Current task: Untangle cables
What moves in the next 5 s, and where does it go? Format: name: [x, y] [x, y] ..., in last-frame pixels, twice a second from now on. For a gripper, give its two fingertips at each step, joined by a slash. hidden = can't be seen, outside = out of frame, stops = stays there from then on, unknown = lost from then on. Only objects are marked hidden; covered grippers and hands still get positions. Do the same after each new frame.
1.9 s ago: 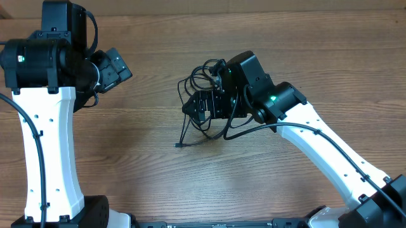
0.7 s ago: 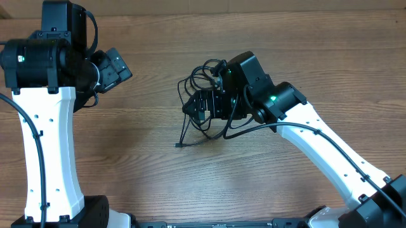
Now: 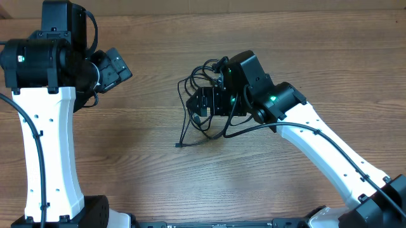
short thin black cable: [199, 114] [199, 114] [199, 114] [215, 110] [256, 100] [298, 89] [305, 89] [304, 92] stops
robot's right gripper: [190, 106]/[212, 105] [178, 114]/[196, 112] [183, 117]/[186, 117] [177, 93]/[177, 93] [254, 60]/[254, 60] [338, 55]/[338, 55] [376, 72]/[376, 72] [341, 82]/[344, 85] [318, 80]/[337, 93] [269, 86]/[289, 93] [274, 92]/[296, 97]

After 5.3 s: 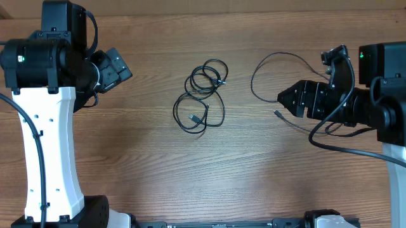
robot's right gripper: [281, 98]/[305, 102] [279, 96]/[311, 100] [279, 94]/[311, 98] [279, 92]/[311, 96] [279, 92]/[312, 96] stops

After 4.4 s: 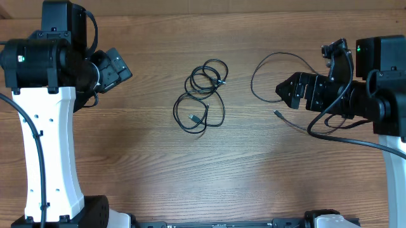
robot's right gripper: [279, 91]/[312, 95] [279, 89]/[312, 93] [279, 89]/[312, 93] [279, 89]/[312, 93] [280, 89]/[312, 93] [280, 89]/[312, 93] [280, 89]/[312, 93] [280, 89]/[312, 93] [280, 86]/[312, 91] [280, 80]/[312, 85] [289, 81]/[325, 88]

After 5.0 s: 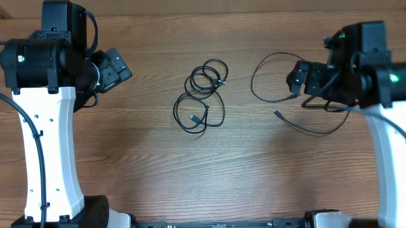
short thin black cable: [303, 94] [303, 94] [303, 94] [303, 94] [302, 93] [300, 92] [299, 90] [297, 88] [299, 75] [302, 74] [304, 76]
robot's right gripper: [289, 81]/[325, 88] [287, 76]/[318, 90] [327, 90]/[352, 113] [315, 105]/[338, 127] [308, 122]/[321, 135] [304, 122]/[324, 143] [300, 122]/[319, 140] [301, 121]/[311, 132] [318, 96]/[318, 96] [351, 47]/[370, 69] [323, 67]/[345, 89]

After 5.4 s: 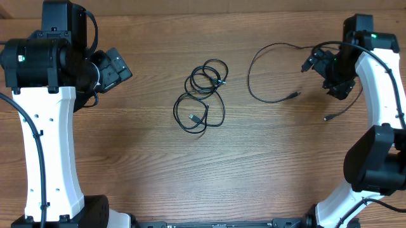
short thin black cable: [304, 76] [304, 76] [304, 76] [304, 76] [304, 76] [304, 76] [305, 76] [310, 76] [321, 59] [323, 55] [322, 54]
robot's right gripper: [304, 72]/[328, 92] [288, 79]/[313, 97] [262, 83]/[290, 95] [261, 80]/[290, 88] [246, 79]/[271, 84] [248, 92]/[259, 92] [250, 92]/[260, 93] [258, 92]/[258, 92] [331, 11]/[341, 15] [343, 44]/[370, 63] [353, 90]/[374, 112]

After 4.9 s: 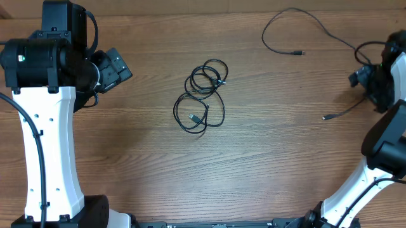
short thin black cable: [322, 56] [323, 48] [323, 39] [324, 37] [324, 52] stops
robot's right gripper: [354, 88]/[376, 110] [346, 98]/[358, 113] [348, 98]/[348, 98] outside/[404, 13] [365, 35]/[382, 61] [358, 69]/[379, 92] [348, 72]/[368, 96] [346, 67]/[364, 92] [353, 81]/[375, 105] [355, 70]/[375, 94] [354, 72]/[374, 96]

